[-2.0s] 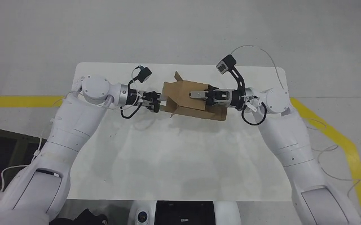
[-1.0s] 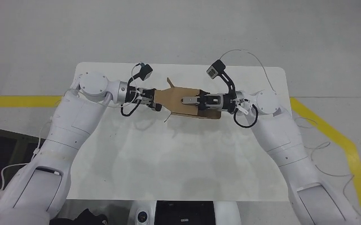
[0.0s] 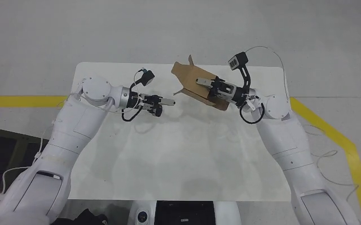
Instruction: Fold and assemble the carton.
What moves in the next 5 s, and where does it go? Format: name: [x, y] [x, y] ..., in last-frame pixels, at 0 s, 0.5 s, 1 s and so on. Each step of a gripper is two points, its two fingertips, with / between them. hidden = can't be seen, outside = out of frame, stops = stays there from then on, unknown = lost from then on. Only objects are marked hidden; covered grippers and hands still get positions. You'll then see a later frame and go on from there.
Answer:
brown cardboard carton: [200, 86] [194, 94] [188, 102] [187, 101] [190, 103] [190, 116] [189, 117] [189, 112] [187, 112] [193, 109] [197, 109]
robot's left gripper: [161, 111]/[174, 102] [160, 107]/[173, 97] [162, 108]/[174, 98] [162, 109]/[174, 99] [162, 110]/[175, 101] [149, 104]/[160, 91] [157, 108]/[170, 99] [160, 112]/[173, 104] [162, 113]/[175, 106] [160, 112]/[173, 104] [156, 107]/[166, 98]
robot's right gripper: [196, 80]/[196, 80] [191, 90]/[191, 90] [182, 98]/[182, 98] [182, 98]/[182, 98] [182, 99]/[182, 99] [187, 116]/[187, 116] [179, 123]/[179, 123] [184, 109]/[184, 109] [181, 110]/[181, 110] [185, 106]/[185, 106] [193, 105]/[193, 106]

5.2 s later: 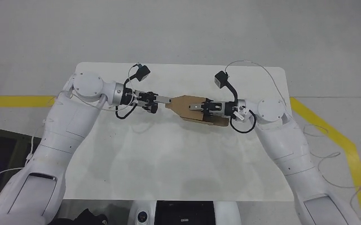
brown cardboard carton: [197, 110] [197, 109] [196, 108] [196, 106] [198, 105] [197, 105] [196, 105] [195, 105] [193, 106] stops
robot's left gripper: [157, 107]/[169, 100] [156, 108]/[172, 99] [157, 108]/[171, 98] [156, 106]/[169, 96] [157, 110]/[171, 102] [158, 108]/[172, 99] [159, 108]/[172, 100] [159, 109]/[173, 101] [162, 112]/[174, 103] stops
robot's right gripper: [189, 107]/[189, 107] [188, 107]/[188, 107] [187, 105]/[187, 105] [188, 103]/[188, 103] [188, 102]/[188, 102] [186, 101]/[186, 101] [185, 100]/[185, 100] [185, 101]/[185, 101] [181, 104]/[181, 104] stops

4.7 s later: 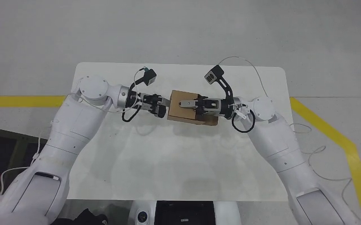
brown cardboard carton: [190, 107] [191, 107] [192, 106] [193, 109] [193, 116] [190, 120] stops
robot's left gripper: [165, 112]/[174, 102] [166, 114]/[172, 104] [169, 115]/[175, 106] [169, 113]/[175, 103] [152, 97]/[160, 96] [144, 93]/[159, 108] [145, 93]/[159, 120] [154, 97]/[163, 130] [162, 102]/[166, 135] [170, 101]/[177, 134] [172, 102]/[180, 133]
robot's right gripper: [179, 104]/[179, 104] [181, 103]/[181, 103] [181, 103]/[181, 103] [182, 104]/[182, 104] [180, 114]/[180, 115] [176, 118]/[176, 118] [179, 112]/[185, 121] [191, 111]/[195, 120] [200, 117]/[203, 123] [199, 118]/[203, 123] [199, 127]/[201, 133]

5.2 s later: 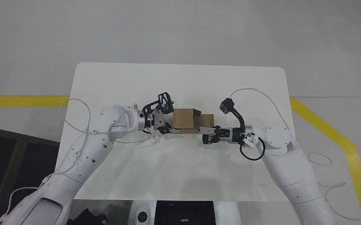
brown cardboard carton: [191, 121] [191, 120] [189, 120] [187, 121] [186, 120] [186, 120] [185, 120] [185, 120] stops
robot's right gripper: [200, 130]/[200, 136] [203, 124]/[199, 130] [199, 116]/[194, 124] [191, 112]/[186, 121] [191, 112]/[186, 122] [201, 113]/[198, 120] [195, 116]/[194, 121] [188, 114]/[185, 123] [183, 113]/[180, 122] [180, 113]/[177, 121] [181, 110]/[179, 119]

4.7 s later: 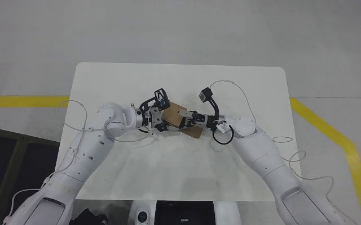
robot's right gripper: [180, 112]/[177, 120] [185, 110]/[181, 119] [194, 118]/[196, 127] [205, 124]/[207, 132] [200, 119]/[202, 129] [200, 113]/[197, 125] [192, 113]/[189, 125] [187, 115]/[186, 125] [187, 119]/[188, 124] stops

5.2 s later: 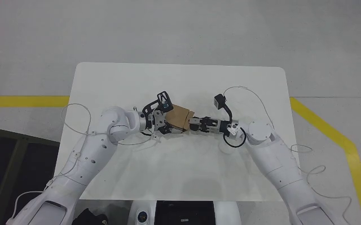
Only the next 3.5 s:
robot's left gripper: [169, 105]/[181, 133] [169, 105]/[181, 133] [169, 106]/[181, 133] [170, 106]/[181, 134] [171, 107]/[182, 135] [163, 100]/[176, 126] [144, 86]/[161, 111] [112, 66]/[137, 79]
robot's right gripper: [189, 120]/[189, 123] [185, 120]/[186, 121] [186, 118]/[187, 121] [191, 120]/[191, 120] [185, 121]/[185, 121] [191, 116]/[192, 117] [204, 105]/[205, 106] [234, 91]/[241, 85]

